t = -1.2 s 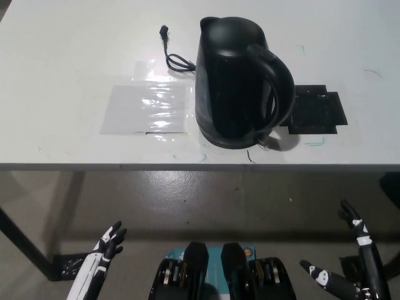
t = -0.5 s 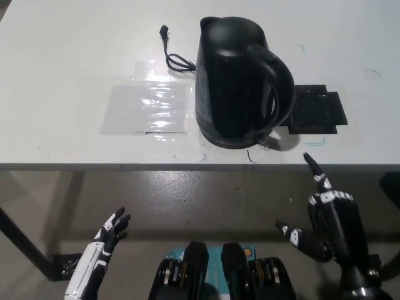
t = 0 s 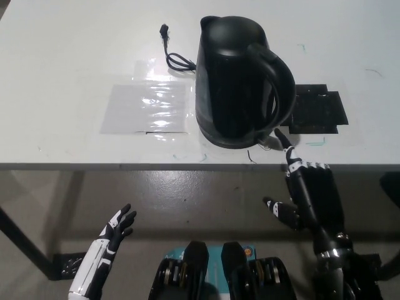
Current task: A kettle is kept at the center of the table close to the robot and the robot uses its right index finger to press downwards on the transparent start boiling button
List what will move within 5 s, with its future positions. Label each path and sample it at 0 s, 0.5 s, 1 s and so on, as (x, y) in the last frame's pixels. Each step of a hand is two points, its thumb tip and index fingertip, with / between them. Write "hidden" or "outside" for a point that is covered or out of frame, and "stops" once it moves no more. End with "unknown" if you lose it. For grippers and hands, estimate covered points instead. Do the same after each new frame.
left robot hand: (109, 228)/(129, 204) (110, 227)/(131, 204) (112, 227)/(133, 204) (113, 227)/(134, 203) (115, 227)/(137, 204) (117, 225)/(138, 202) (118, 225)/(139, 202) stops
right robot hand: (264, 199)/(276, 129) (266, 204)/(272, 137) (271, 204)/(274, 138) (272, 200)/(278, 135) (270, 200)/(275, 136) (266, 196)/(270, 133) (263, 193)/(268, 131) (262, 192)/(266, 132) (261, 193)/(264, 132) (259, 192)/(262, 133) (260, 198)/(260, 139)

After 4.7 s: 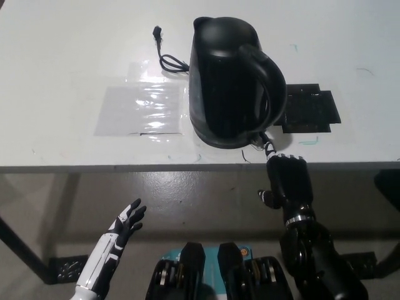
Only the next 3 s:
left robot hand: (118, 223)/(140, 199) (118, 222)/(140, 199) (118, 223)/(140, 200) (118, 224)/(140, 202) (117, 227)/(139, 205) (116, 232)/(138, 210) (116, 233)/(138, 210)
right robot hand: (259, 192)/(261, 133) (260, 202)/(260, 142) (265, 212)/(265, 150) (279, 236)/(291, 165) (286, 282)/(299, 207) (286, 294)/(316, 223) (289, 286)/(324, 218)

